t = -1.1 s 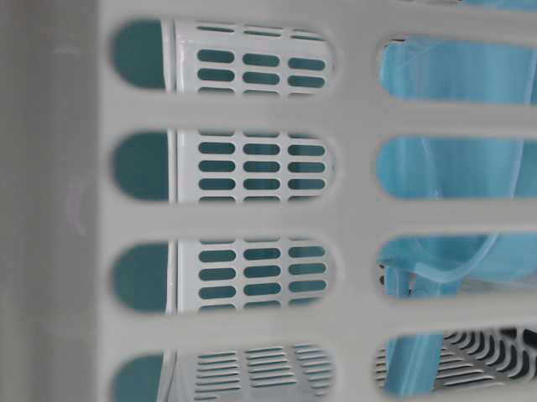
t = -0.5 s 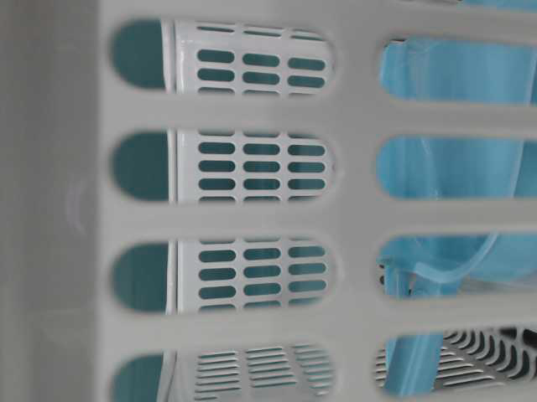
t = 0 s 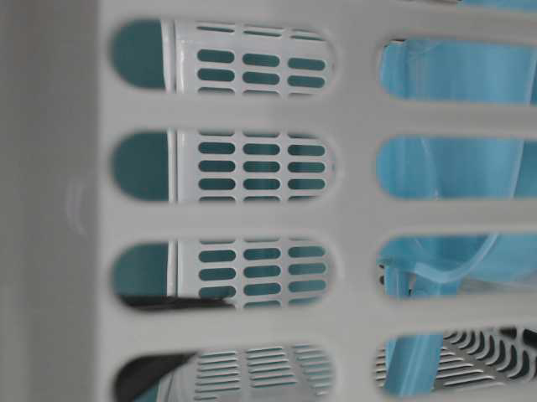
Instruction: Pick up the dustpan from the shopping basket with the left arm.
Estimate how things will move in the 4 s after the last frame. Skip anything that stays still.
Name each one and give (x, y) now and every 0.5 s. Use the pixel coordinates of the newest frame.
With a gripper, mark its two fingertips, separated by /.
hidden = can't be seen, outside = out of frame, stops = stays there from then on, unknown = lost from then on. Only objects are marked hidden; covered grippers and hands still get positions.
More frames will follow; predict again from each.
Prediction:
blue plastic dustpan: (474, 155) (475, 155) (450, 153) (407, 151) hidden hidden hidden hidden hidden
black robot gripper: (234, 305)/(214, 339) (368, 293)/(378, 348) (424, 292)/(433, 331) (383, 281)/(369, 322) outside outside outside outside outside

